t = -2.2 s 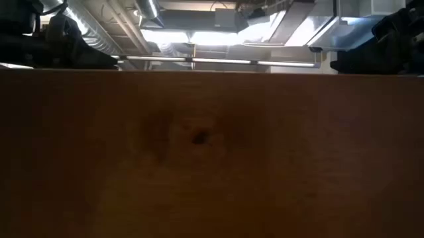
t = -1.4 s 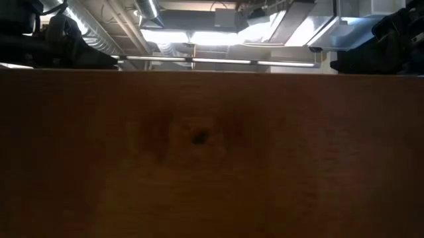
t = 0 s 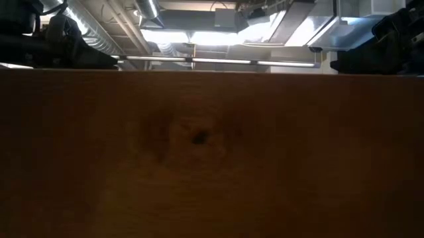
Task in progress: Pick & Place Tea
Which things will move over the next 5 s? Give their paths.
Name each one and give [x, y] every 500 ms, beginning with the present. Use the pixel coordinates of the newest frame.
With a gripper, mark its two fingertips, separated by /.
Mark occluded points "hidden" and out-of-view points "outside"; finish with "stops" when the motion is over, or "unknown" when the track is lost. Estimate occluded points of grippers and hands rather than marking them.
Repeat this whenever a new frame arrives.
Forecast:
right gripper: [330, 63]/[331, 67] [330, 64]/[331, 67] [330, 64]/[331, 67] [330, 65]/[331, 67] [329, 59]/[328, 65] [333, 47]/[325, 62] [353, 84]/[346, 95] [360, 93]/[351, 102] [368, 102]/[356, 108] [371, 106]/[358, 111] [371, 106]/[358, 111]

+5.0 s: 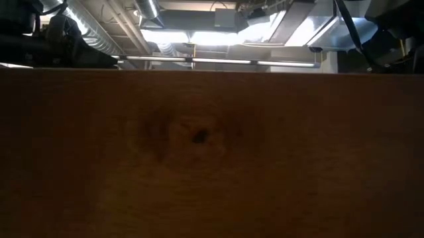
left gripper: [117, 61]/[118, 69] [117, 61]/[118, 69] [118, 61]/[118, 68] [118, 60]/[118, 68] [117, 40]/[120, 52] [127, 31]/[128, 44] [178, 53]/[175, 66] [272, 75]/[260, 87] [306, 79]/[291, 94] [300, 89]/[286, 100] [299, 94]/[286, 103]
right gripper: [371, 106]/[358, 111] [379, 107]/[366, 112] [381, 108]/[367, 113] [382, 108]/[369, 113] [382, 106]/[369, 112] [378, 104]/[365, 109] [369, 100]/[357, 106] [358, 95]/[347, 102] [342, 87]/[334, 95] [336, 84]/[330, 91] [333, 83]/[328, 90]

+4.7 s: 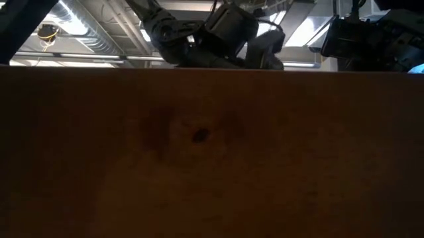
purple blackcurrant tea packet: hidden hidden hidden hidden hidden hidden [313, 73] [252, 36] [252, 36] [252, 36] [270, 22]
left gripper: [298, 93]/[284, 102] [300, 93]/[288, 102] [302, 91]/[295, 99] [302, 92]/[299, 96] [302, 91]/[299, 95] [300, 92]/[297, 96] [294, 65]/[293, 69] [236, 30]/[235, 34] [236, 30]/[235, 33] [236, 30]/[235, 33] [233, 17]/[233, 24]
right gripper: [334, 83]/[329, 90] [332, 83]/[327, 90] [332, 82]/[326, 89] [331, 80]/[324, 89] [332, 80]/[323, 89] [335, 74]/[325, 86] [313, 29]/[302, 45] [299, 21]/[293, 31] [283, 19]/[279, 27] [267, 18]/[265, 22] [283, 10]/[281, 12]

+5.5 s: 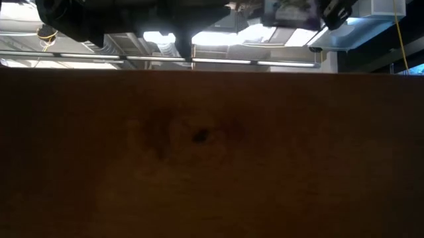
wooden box: [209, 154] [209, 154] [209, 154] [209, 153] [221, 154] [229, 155] stops
purple blackcurrant tea packet: [293, 4] [325, 24] [357, 44] [371, 65] hidden hidden hidden hidden hidden hidden hidden
left gripper: [229, 1]/[231, 12] [229, 2]/[230, 13] [229, 3]/[230, 14] [229, 3]/[230, 15] [229, 3]/[230, 15] [229, 3]/[230, 15] [229, 8]/[230, 19] [230, 20]/[230, 30] [213, 56]/[208, 65] [196, 86]/[187, 93] [195, 91]/[185, 98]
right gripper: [306, 0]/[305, 0] [342, 5]/[340, 7] [377, 10]/[376, 14] [396, 20]/[394, 24] [393, 52]/[390, 60] [376, 61]/[368, 76] [329, 57]/[319, 76] [295, 80]/[287, 89] [295, 91]/[282, 97] [294, 101]/[280, 105] [289, 111]/[276, 114]

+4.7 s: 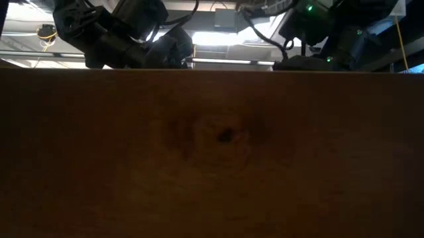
left gripper: [192, 91]/[182, 98] [201, 90]/[190, 98] [215, 89]/[202, 97] [261, 92]/[248, 100] [273, 97]/[262, 103] [269, 104]/[262, 108] [266, 109]/[262, 112] [264, 108]/[261, 111] [244, 86]/[241, 89] [218, 55]/[216, 59] [209, 44]/[209, 48]
right gripper: [293, 106]/[278, 109] [288, 112]/[276, 114] [284, 112]/[276, 115] [281, 114]/[276, 116] [281, 114]/[276, 116] [281, 114]/[276, 116] [281, 114]/[276, 116] [280, 113]/[276, 115] [281, 93]/[278, 96] [273, 32]/[271, 36] [273, 1]/[272, 5]

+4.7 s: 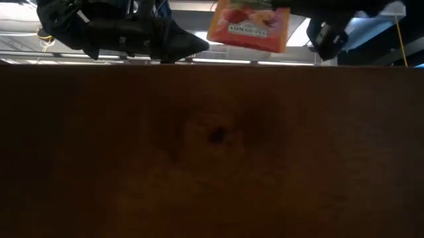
orange peach tea packet: [250, 16] [244, 24] [256, 44] [263, 57] hidden hidden hidden hidden hidden hidden hidden
left gripper: [209, 44]/[209, 48] [209, 44]/[209, 48] [209, 45]/[209, 48] [209, 45]/[209, 49] [209, 47]/[208, 52] [191, 67]/[186, 74] [180, 82]/[171, 89] [172, 96]/[160, 102] [170, 106]/[157, 110] [174, 109]/[162, 112] [174, 109]/[162, 112]
right gripper: [268, 0]/[266, 4] [277, 1]/[276, 6] [283, 20]/[282, 24] [290, 36]/[287, 43] [297, 38]/[290, 54] [285, 62]/[276, 74] [273, 78]/[263, 86] [262, 89]/[250, 94] [255, 96]/[242, 100] [254, 100]/[241, 103] [252, 105]/[239, 108]

